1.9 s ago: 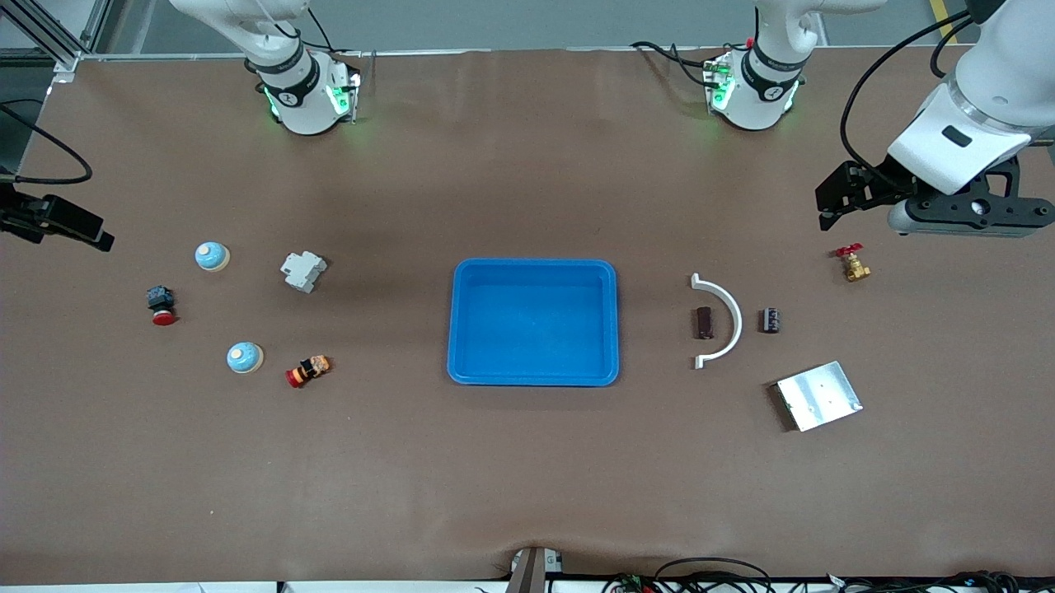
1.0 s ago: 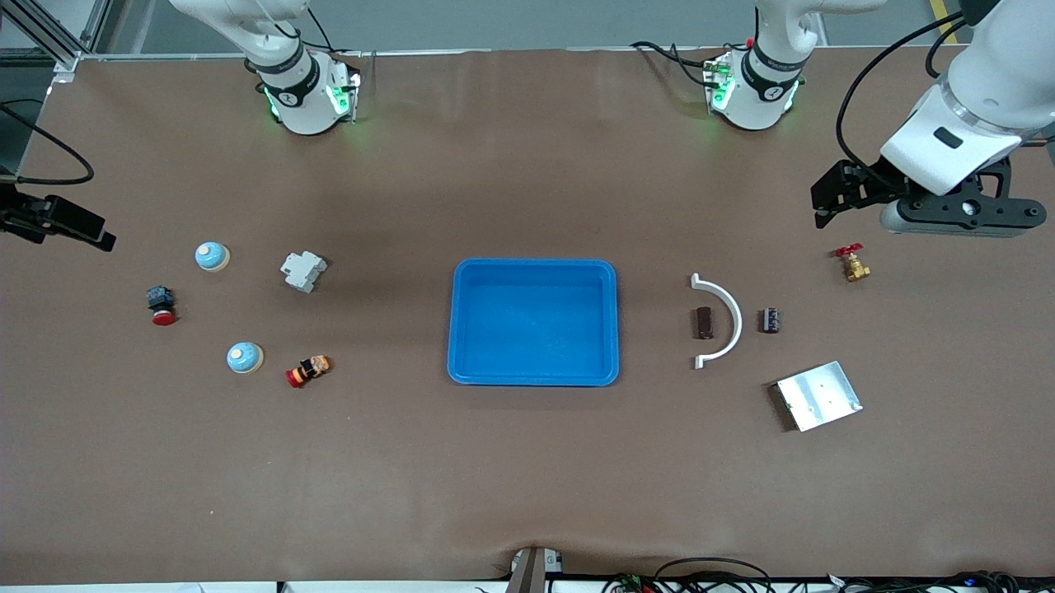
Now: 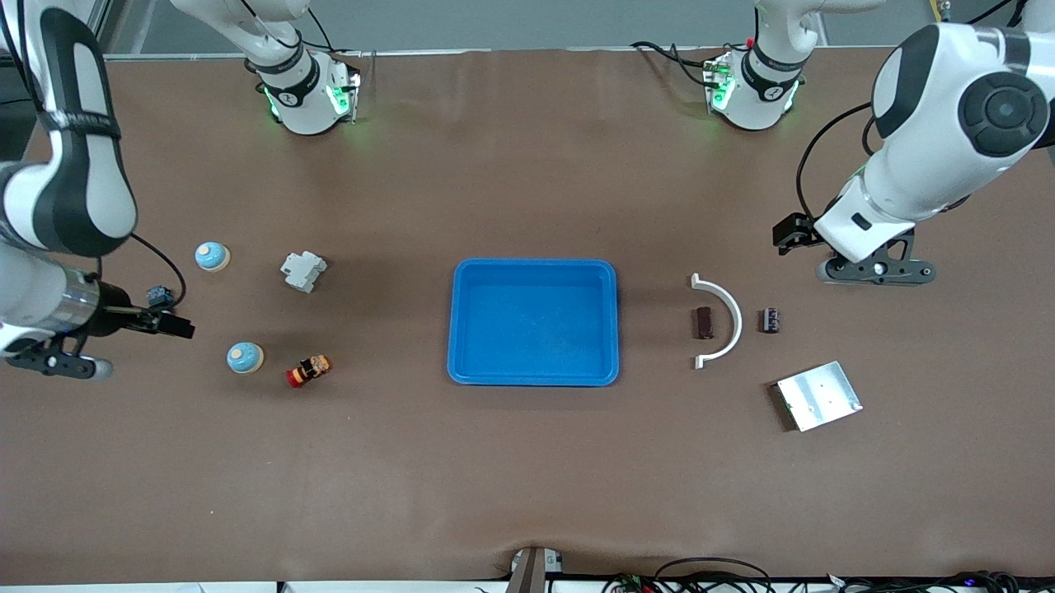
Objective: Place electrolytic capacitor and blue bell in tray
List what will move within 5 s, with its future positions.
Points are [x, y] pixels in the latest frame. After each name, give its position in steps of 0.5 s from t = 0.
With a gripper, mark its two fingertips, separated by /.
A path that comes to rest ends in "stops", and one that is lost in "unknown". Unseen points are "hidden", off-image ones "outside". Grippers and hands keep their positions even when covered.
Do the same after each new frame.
blue bell: [244, 357] [244, 357] [244, 357] [244, 357] [244, 357] [244, 357] [244, 358] [241, 358] [257, 357] [337, 343] [439, 309]
black electrolytic capacitor: [770, 320] [770, 320] [770, 320] [770, 320] [770, 320] [770, 320] [771, 320] [781, 320] [788, 313] [768, 290] [688, 273]
robot's left gripper: [782, 251]/[841, 254] [770, 266]/[821, 268] [772, 293]/[819, 296] [760, 313]/[804, 318] [763, 317]/[806, 322] [761, 318]/[804, 322] [760, 320]/[798, 323] [769, 323]/[784, 324] [790, 319]/[806, 317] [764, 295]/[777, 284] [681, 274]/[689, 259]
robot's right gripper: [142, 324]/[190, 333] [173, 349]/[217, 357] [204, 350]/[245, 354] [216, 350]/[257, 354] [224, 350]/[264, 355] [225, 353]/[265, 358] [226, 354]/[265, 359] [232, 358]/[260, 361] [233, 357]/[262, 360] [334, 340]/[364, 347] [431, 300]/[461, 309]

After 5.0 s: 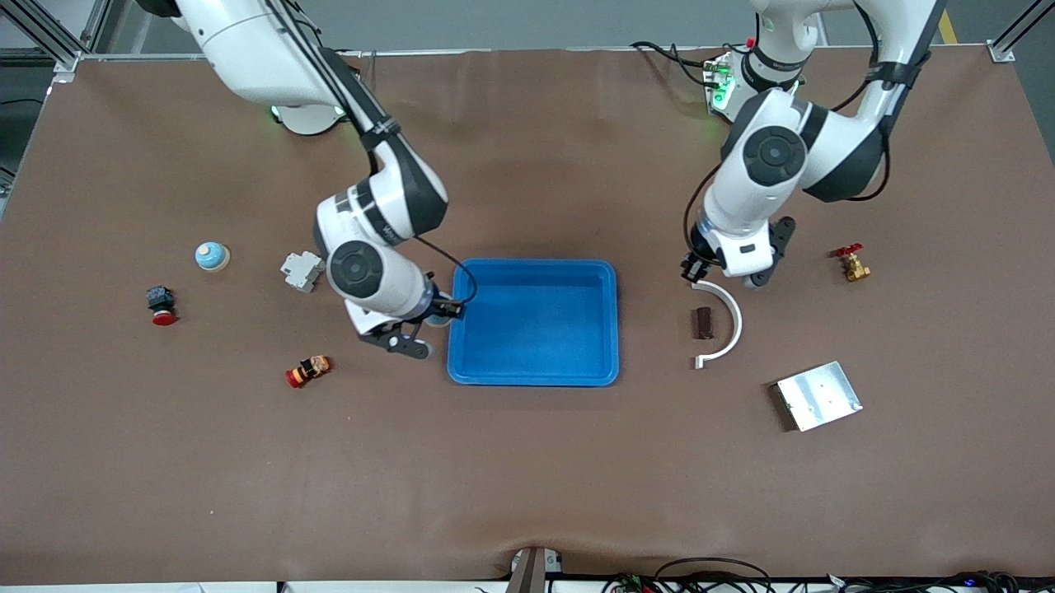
blue bell: [437, 310] [464, 304] [484, 301] [494, 301] stops
black electrolytic capacitor: [692, 272] [646, 284] [611, 294] [585, 301] [580, 306] stops
robot's left gripper: [687, 274]/[694, 260] [637, 283]/[639, 267] [603, 301]/[604, 285] [581, 300]/[582, 285] [579, 307]/[579, 292] [577, 308]/[577, 294] [577, 317]/[578, 295] [581, 335]/[585, 295] [612, 340]/[632, 301] [660, 350]/[700, 325] [665, 338]/[713, 330]
robot's right gripper: [426, 303]/[456, 312] [457, 290]/[485, 301] [473, 288]/[500, 300] [474, 281]/[512, 297] [432, 302]/[469, 323] [302, 323]/[341, 345] [207, 312]/[249, 333] [169, 281]/[209, 294] [171, 263]/[208, 276] [183, 256]/[219, 266] [188, 256]/[225, 265]

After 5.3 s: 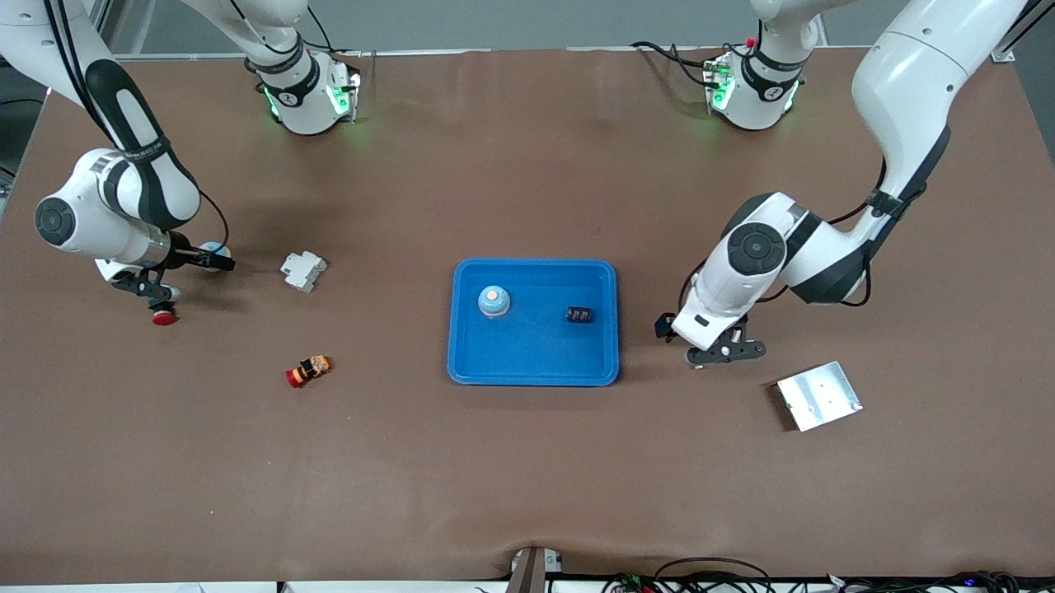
blue bell: [211, 255] [211, 255] [214, 255] [214, 255] [214, 255] [213, 252] [224, 266] [240, 289] [345, 304] [442, 314] [478, 321]
dark brown electrolytic capacitor: hidden hidden hidden hidden hidden [699, 328] [681, 325] [655, 320] [621, 327] [595, 345] [581, 357]
robot's left gripper: [668, 338]/[714, 333] [677, 331]/[720, 329] [680, 321]/[722, 322] [682, 322]/[720, 322] [694, 324]/[708, 324] [695, 328]/[708, 325] [682, 327]/[692, 318] [647, 325]/[653, 312] [617, 332]/[621, 318] [591, 348]/[593, 335] [579, 361]/[581, 348]
robot's right gripper: [194, 257]/[230, 265] [193, 257]/[230, 264] [187, 254]/[224, 261] [189, 254]/[225, 261] [193, 254]/[227, 260] [201, 254]/[225, 258] [187, 256]/[212, 259] [226, 292]/[255, 295] [330, 303]/[360, 310] [435, 312]/[464, 320] [471, 321]/[499, 329]

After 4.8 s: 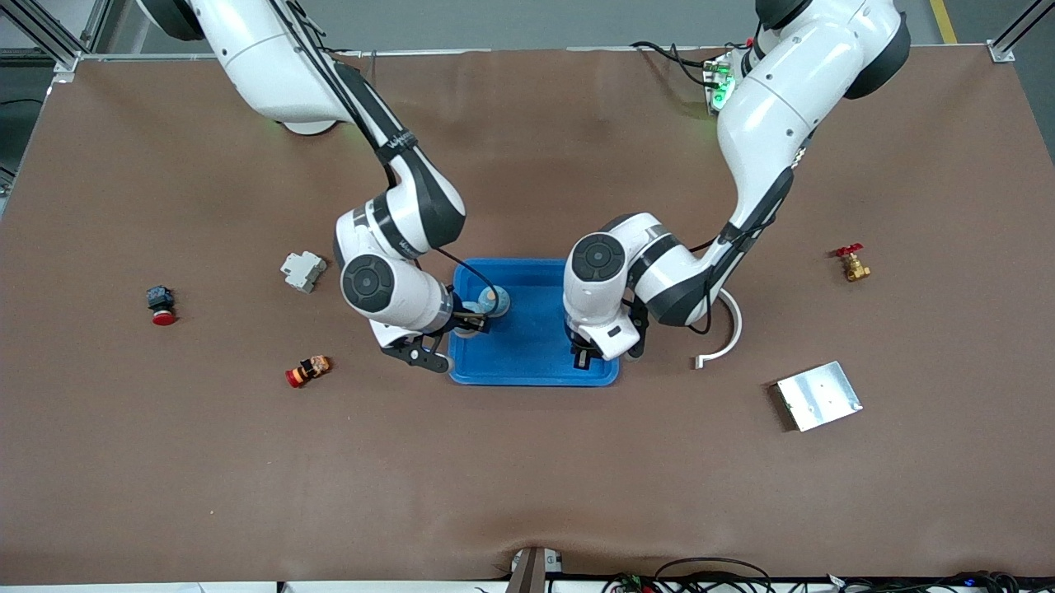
blue bell: [468, 320] [493, 323] stops
robot's left gripper: [582, 358]/[584, 345] [578, 365]/[580, 351] [567, 363]/[569, 351] [566, 364]/[567, 351] [565, 363]/[567, 351] [562, 374]/[572, 338] [567, 374]/[577, 334] [578, 373]/[592, 332] [618, 380]/[647, 341] [664, 382]/[711, 360] [745, 394]/[801, 390]
robot's right gripper: [454, 316]/[483, 325] [483, 319]/[511, 327] [476, 326]/[503, 334] [469, 325]/[508, 338] [426, 341]/[464, 359] [269, 347]/[309, 365] [161, 312]/[211, 325] [126, 281]/[187, 289] [90, 264]/[152, 271] [75, 256]/[138, 264] [68, 247]/[132, 256]

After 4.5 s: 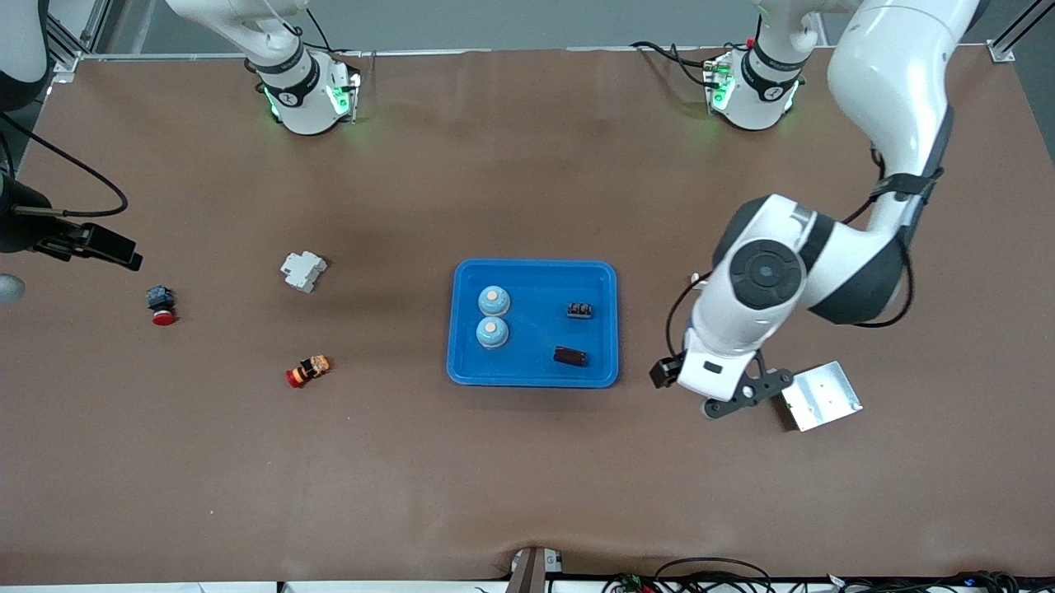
robot's left gripper: [667, 382]/[715, 361] [748, 395]/[805, 391] [791, 393]/[852, 393] [805, 364]/[868, 365] [803, 335]/[869, 337] [829, 283]/[899, 287] [834, 253]/[905, 257] [834, 251]/[903, 255] [839, 252]/[909, 256] stops
robot's right gripper: [74, 255]/[137, 264] [66, 245]/[130, 255] [21, 225]/[88, 237] [26, 226]/[94, 235] [55, 230]/[124, 235] [59, 231]/[127, 235] [38, 227]/[104, 234] [36, 230]/[103, 237] [35, 231]/[102, 238] [24, 224]/[90, 232] [29, 222]/[95, 230]

